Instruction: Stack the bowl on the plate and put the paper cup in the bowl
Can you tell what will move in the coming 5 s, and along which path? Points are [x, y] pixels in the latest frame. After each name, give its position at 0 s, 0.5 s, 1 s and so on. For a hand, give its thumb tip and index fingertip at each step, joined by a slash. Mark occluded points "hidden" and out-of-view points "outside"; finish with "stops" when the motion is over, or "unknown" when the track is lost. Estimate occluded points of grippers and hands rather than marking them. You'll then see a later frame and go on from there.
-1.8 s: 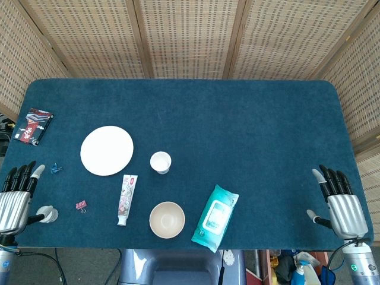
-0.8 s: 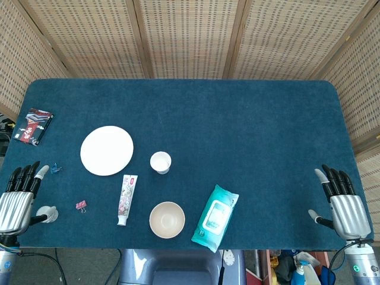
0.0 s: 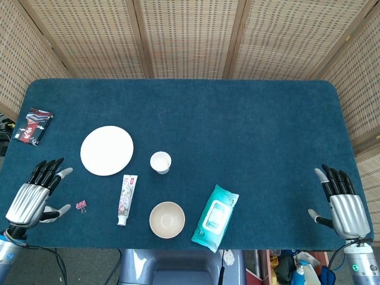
beige bowl: [167, 220] [167, 220] [167, 220] [167, 220] [167, 220] [167, 220] [168, 220] [168, 214] [165, 199] [146, 170] [113, 145]
left robot hand: [69, 205]/[72, 169] [95, 211]/[104, 182] [125, 212]/[130, 192] [135, 219]/[144, 204] [147, 220]/[154, 208] [148, 222]/[155, 212] [151, 225]/[158, 216] [155, 223]/[160, 217] [153, 211]/[157, 206] [135, 185]/[137, 180] [104, 163]/[106, 157]
right robot hand: [309, 210]/[316, 169] [311, 209]/[317, 168] [316, 207]/[325, 166] [318, 206]/[329, 165] [322, 205]/[333, 164] [322, 204]/[334, 164] [324, 204]/[337, 164] [325, 204]/[339, 163] [325, 204]/[339, 163] [324, 204]/[337, 164] [322, 205]/[334, 164]

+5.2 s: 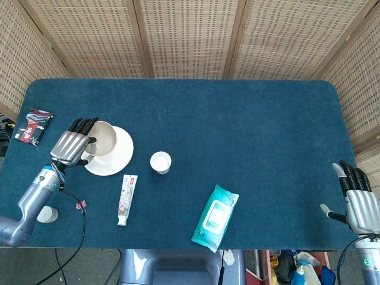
white paper cup: [160, 163] [160, 163] [160, 163] [160, 163] [160, 163] [160, 163] [160, 163] [160, 163] [160, 164] [153, 156] [123, 133]
left robot hand: [92, 157]/[93, 151] [90, 158]/[90, 153] [96, 159]/[97, 155] [98, 160]/[99, 153] [102, 157]/[106, 138] [118, 163]/[126, 144] [138, 171]/[146, 158] [150, 174]/[156, 165] [155, 174]/[157, 169] [147, 166]/[150, 160] [117, 146]/[119, 139]
right robot hand: [321, 205]/[333, 164] [321, 205]/[333, 164] [322, 204]/[335, 163] [322, 204]/[335, 163] [322, 204]/[335, 163] [323, 204]/[336, 163] [325, 203]/[340, 163] [328, 203]/[343, 162] [330, 202]/[347, 162] [329, 203]/[346, 162] [328, 204]/[344, 163]

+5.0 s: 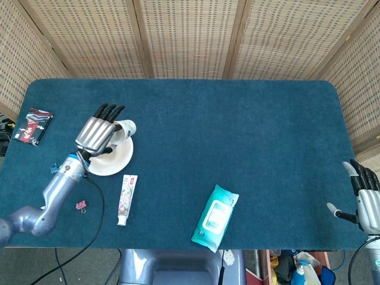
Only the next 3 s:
white paper cup: [121, 132] [92, 140] [89, 144] [95, 145] [100, 143] stops
left robot hand: [115, 145]/[117, 137] [89, 152]/[89, 143] [86, 156]/[87, 147] [92, 155]/[93, 148] [97, 154]/[99, 145] [96, 147]/[101, 128] [85, 152]/[90, 111]

